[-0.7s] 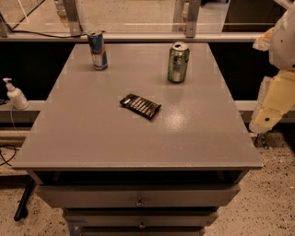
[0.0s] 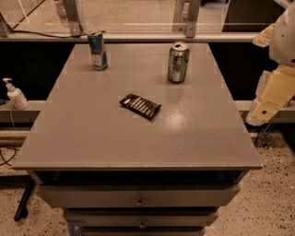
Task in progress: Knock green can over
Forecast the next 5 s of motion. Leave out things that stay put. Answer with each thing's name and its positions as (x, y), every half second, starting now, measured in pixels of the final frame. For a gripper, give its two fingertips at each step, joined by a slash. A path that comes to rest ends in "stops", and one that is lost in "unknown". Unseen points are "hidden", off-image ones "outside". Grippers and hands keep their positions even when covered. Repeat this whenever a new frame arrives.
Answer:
green can: (178, 63) (178, 63) (178, 63) (178, 63) (170, 61) (154, 59) (145, 57) (144, 54) (145, 50) (144, 52) (144, 56)
robot gripper: (252, 122)/(254, 42) (221, 110)/(234, 46) (194, 101)/(216, 53) (172, 95)/(198, 58) (160, 89)/(186, 55) (153, 85)/(178, 51) (153, 83)/(177, 49) (157, 82)/(179, 46) (163, 80)/(183, 41) (171, 78)/(191, 38) (181, 73)/(202, 31)

